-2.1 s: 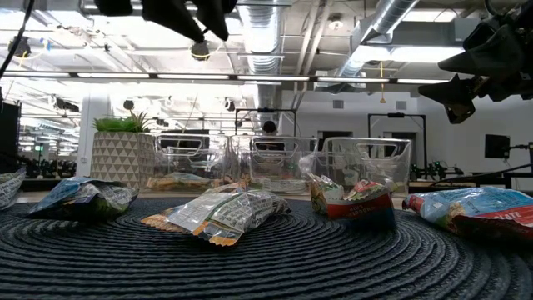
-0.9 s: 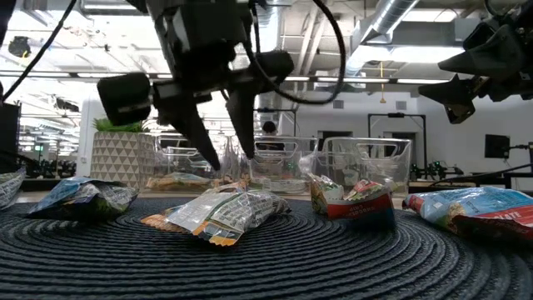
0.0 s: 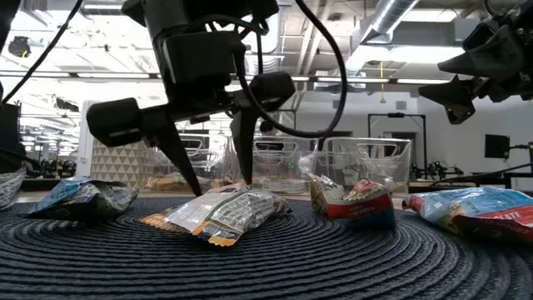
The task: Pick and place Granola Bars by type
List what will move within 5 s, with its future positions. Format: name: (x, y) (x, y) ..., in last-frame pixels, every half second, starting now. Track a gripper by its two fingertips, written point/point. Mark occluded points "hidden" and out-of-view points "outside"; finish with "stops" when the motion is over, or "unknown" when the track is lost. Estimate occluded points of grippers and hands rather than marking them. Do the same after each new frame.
orange and white granola bar: (222, 194) (218, 194) (213, 192) (262, 147) (294, 71) (300, 34) (270, 70) (238, 99) (203, 121) (187, 133) (180, 152)
robot's left gripper: (248, 186)/(203, 200) (228, 200)/(198, 208) (221, 202)/(216, 203) (269, 151)/(265, 152) (307, 57)/(305, 58) (321, 9)/(320, 10) (285, 64)/(285, 65) (237, 101)/(237, 102) (205, 120)/(205, 121) (193, 134)/(193, 135) (192, 158)/(192, 159)

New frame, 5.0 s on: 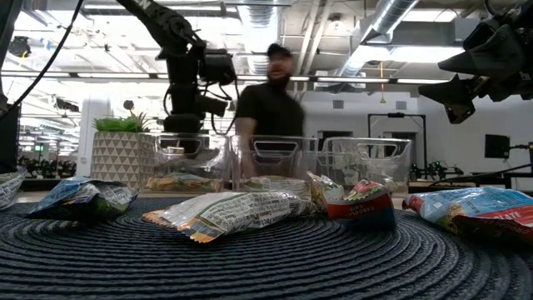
orange and white granola bar: (180, 152) (182, 163) (184, 174) (185, 178) stops
robot's left gripper: (192, 158)/(192, 159) (194, 166)/(194, 167) (197, 164)/(196, 167) (216, 129)/(216, 131) (231, 84)/(228, 85) (226, 52)/(216, 51) (161, 41)/(138, 39) (101, 49)/(69, 44) (11, 54)/outside outside outside

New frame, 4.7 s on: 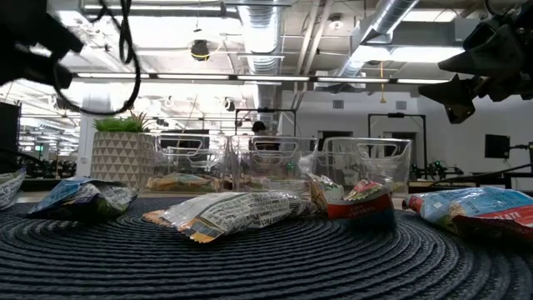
blue and red granola bar: hidden hidden hidden hidden hidden hidden hidden (27, 138) (118, 103) (172, 80) (212, 62)
robot's left gripper: outside outside outside outside outside outside outside (5, 157)/outside (152, 95)/(152, 88) (216, 33)/(217, 24) (227, 25)/(228, 17)

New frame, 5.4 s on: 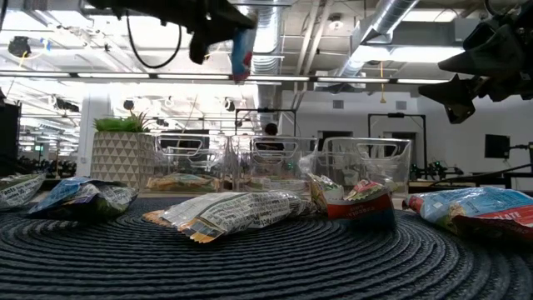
blue and red granola bar: (243, 48) (258, 89) (272, 130) (270, 161) (269, 168) (268, 174) (268, 181) stops
robot's left gripper: (255, 37)/(257, 31) (277, 92)/(280, 90) (290, 128)/(293, 127) (282, 156)/(284, 156) (279, 166)/(281, 166) (279, 167)/(282, 166) (283, 160)/(287, 160) (307, 115)/(311, 113) (318, 78)/(322, 73) (324, 46)/(329, 33) (297, 31)/(303, 10)

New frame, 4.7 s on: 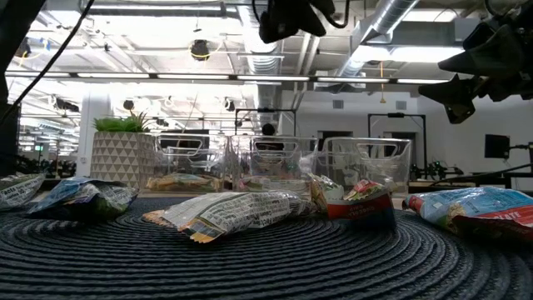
white granola bar with yellow ends: (232, 212) (232, 212) (232, 212) (232, 212) (232, 212) (232, 212) (232, 212) (238, 213) (244, 212) (258, 194) (295, 139)
robot's left gripper: (324, 32)/(331, 13) (275, 28)/(278, 7) (252, 46)/(266, 33) (230, 99)/(253, 86) (227, 145)/(271, 122) (241, 193)/(291, 175) (234, 208)/(284, 195) (235, 230)/(286, 220) (243, 232)/(271, 227) (256, 214)/(271, 211) (306, 117)/(319, 111)

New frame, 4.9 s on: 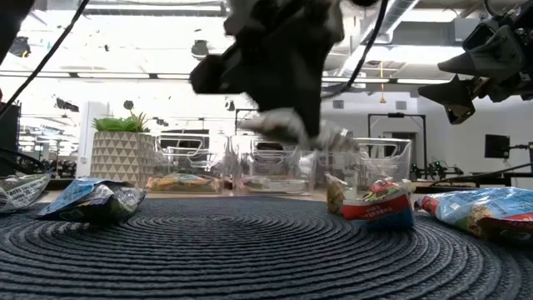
white granola bar with yellow ends: (297, 132) (291, 166) (287, 193) (287, 193) (287, 193) (287, 193) (287, 193) (287, 193) (296, 182) (346, 117) (386, 27)
robot's left gripper: (300, 137)/(315, 131) (305, 68)/(315, 63) (299, 63)/(306, 60) (308, 97)/(313, 92) (313, 144)/(315, 142) (300, 176)/(300, 179) (300, 195)/(301, 201) (297, 204)/(298, 208) (305, 198)/(305, 198) (364, 122)/(366, 121) (404, 15)/(407, 12)

